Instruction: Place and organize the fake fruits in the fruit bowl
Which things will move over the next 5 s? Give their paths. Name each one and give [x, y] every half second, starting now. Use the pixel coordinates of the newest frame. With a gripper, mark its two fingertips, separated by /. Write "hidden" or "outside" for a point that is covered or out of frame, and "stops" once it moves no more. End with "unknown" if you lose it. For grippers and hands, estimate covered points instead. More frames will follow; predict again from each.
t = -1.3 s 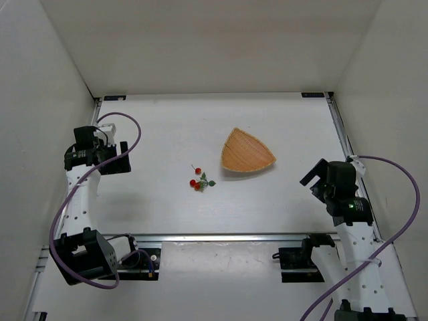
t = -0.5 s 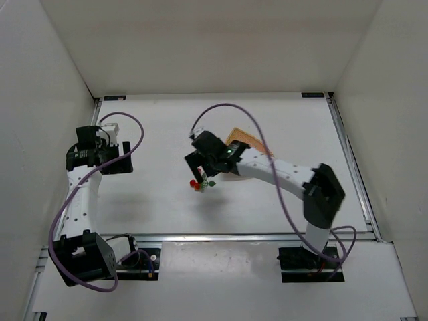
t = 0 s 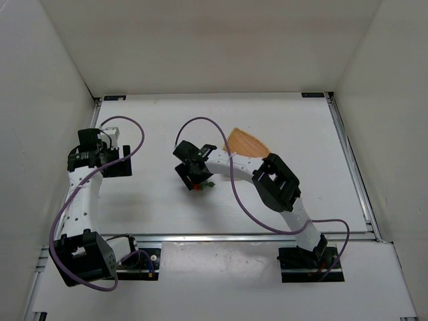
red cherry sprig with green leaves: [202, 183] [202, 186] [233, 163] [248, 153] [245, 158] stops
single red cherry with stem: hidden hidden [197, 171] hidden hidden [197, 171] hidden [261, 158] [255, 155] stops
robot's left gripper: [108, 173]/[131, 172] [109, 173]/[131, 172] [145, 155]/[164, 163] [184, 160]/[198, 174] [194, 167]/[202, 177] [197, 170]/[200, 173] [220, 140]/[223, 143] [228, 140]/[241, 156] [131, 124]/[153, 130] [104, 183]/[127, 181] [106, 181]/[129, 178]
robot's right gripper: [192, 187]/[205, 178] [199, 185]/[199, 185] [230, 144]/[230, 144] [243, 151]/[262, 153] [266, 138]/[287, 144] [270, 144]/[291, 150] [277, 150]/[298, 158] [290, 153]/[311, 164] [296, 166]/[318, 179] [291, 179]/[313, 191] [292, 181]/[314, 193]

